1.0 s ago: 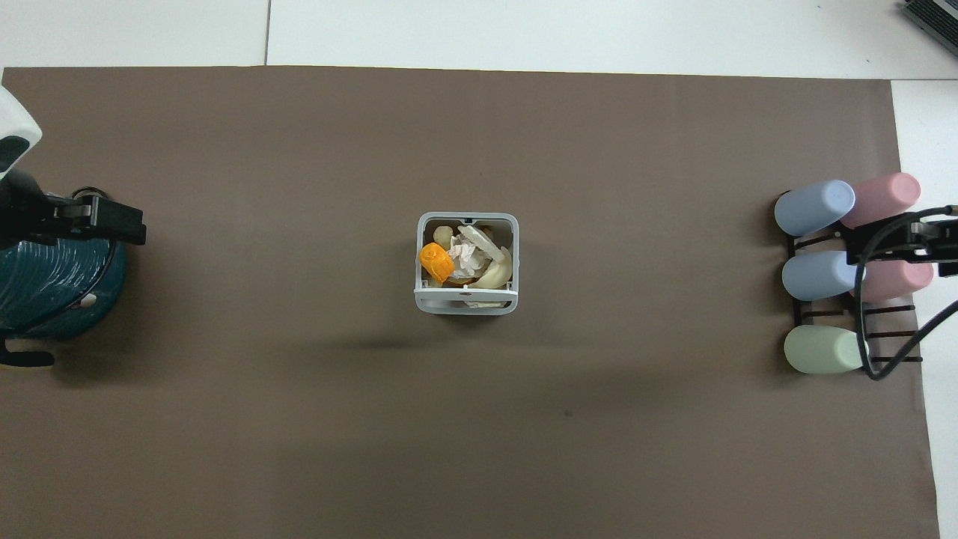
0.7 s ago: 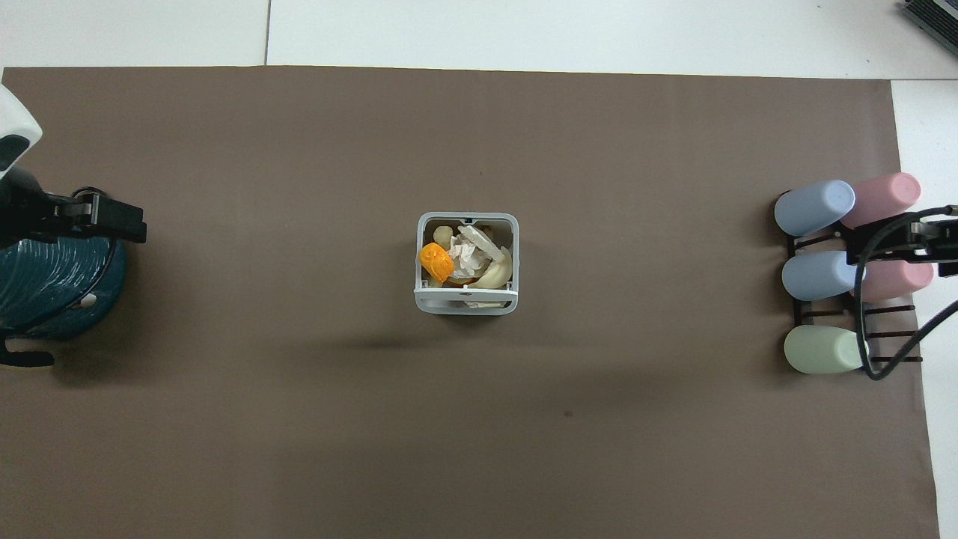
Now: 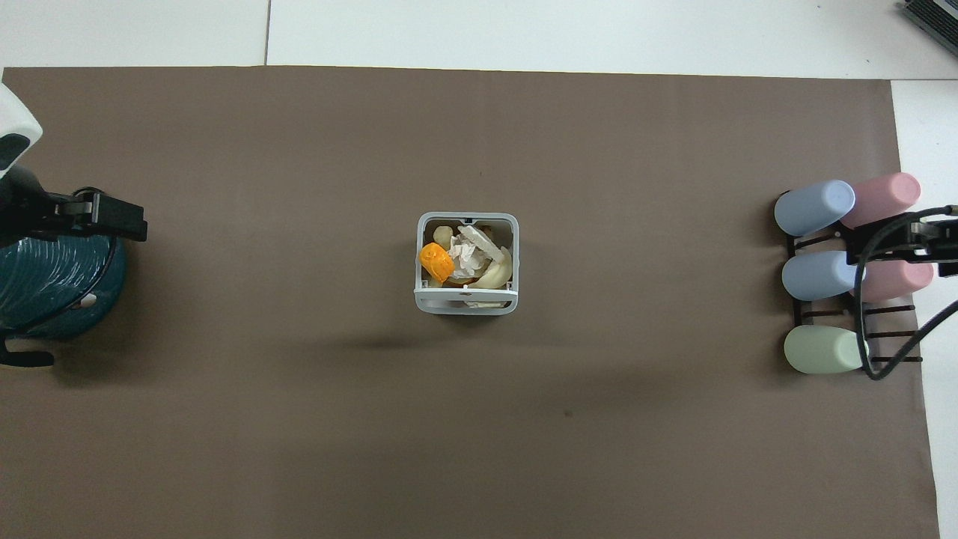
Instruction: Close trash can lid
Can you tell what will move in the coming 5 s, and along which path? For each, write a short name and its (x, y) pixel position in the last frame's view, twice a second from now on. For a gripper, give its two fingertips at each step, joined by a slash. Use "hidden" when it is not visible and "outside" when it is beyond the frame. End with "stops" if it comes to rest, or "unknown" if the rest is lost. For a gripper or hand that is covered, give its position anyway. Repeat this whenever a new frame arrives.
white trash can lid: (467, 296) (467, 296) (467, 296) (467, 296) (467, 296) (467, 296) (467, 288) (467, 268) stops
robot's left gripper: (139, 230)/(54, 231) (164, 233)/(80, 232) (256, 261)/(174, 265) (336, 302)/(291, 311) (411, 321)/(411, 321) (455, 310)/(455, 310) (466, 280)/(465, 280) (451, 235)/(450, 236) (448, 225)/(448, 225) (456, 220)/(456, 221) (459, 215)/(458, 215)

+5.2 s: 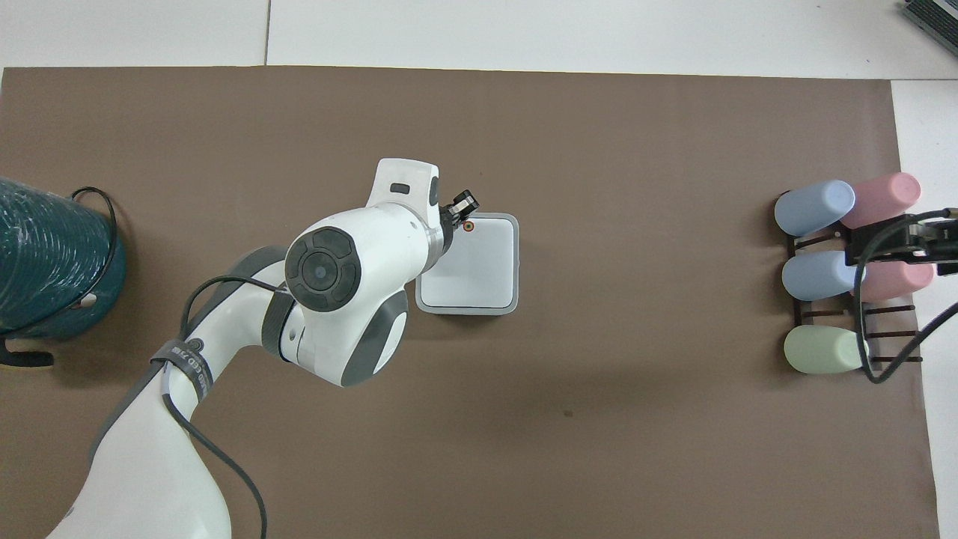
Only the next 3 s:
robot's left gripper: (459, 215)/(458, 215) (458, 214)/(457, 215) (390, 201)/(389, 202) (208, 208)/(208, 208) (149, 230)/(148, 230) (165, 232)/(122, 233) (185, 227)/(101, 227)

